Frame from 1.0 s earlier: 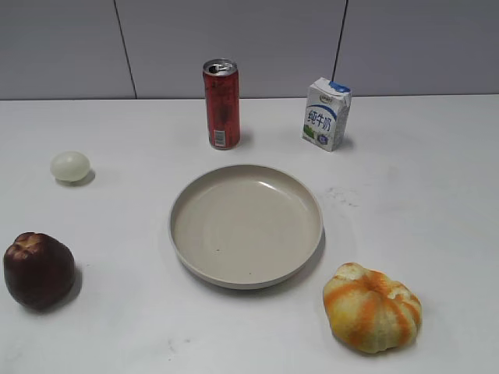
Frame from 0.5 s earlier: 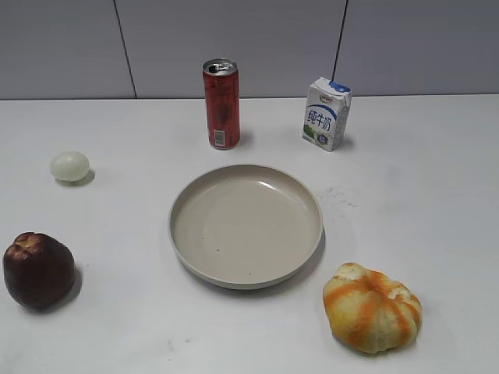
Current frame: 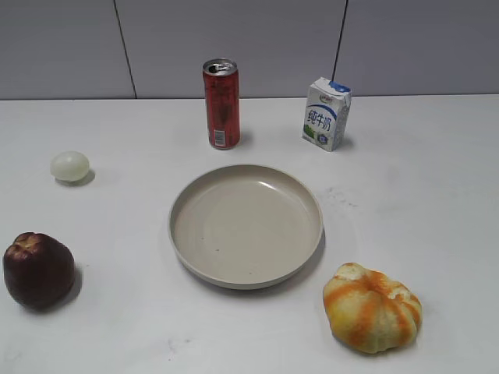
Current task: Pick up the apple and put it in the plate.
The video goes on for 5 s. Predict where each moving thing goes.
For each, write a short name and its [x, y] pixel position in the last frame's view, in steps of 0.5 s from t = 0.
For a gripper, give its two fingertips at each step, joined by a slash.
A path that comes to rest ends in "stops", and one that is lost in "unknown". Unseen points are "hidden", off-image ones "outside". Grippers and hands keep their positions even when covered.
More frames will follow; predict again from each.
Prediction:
dark red apple: [39, 270] [39, 269] [49, 247] [59, 224] [69, 201] [154, 204] [239, 206] stops
robot's left gripper: outside outside outside/[43, 254] [13, 265]/[53, 280] [41, 202]/[80, 214] [196, 142]/[229, 162] [222, 195]/[253, 219] [207, 96]/[248, 119] [25, 68]/[67, 77] outside outside

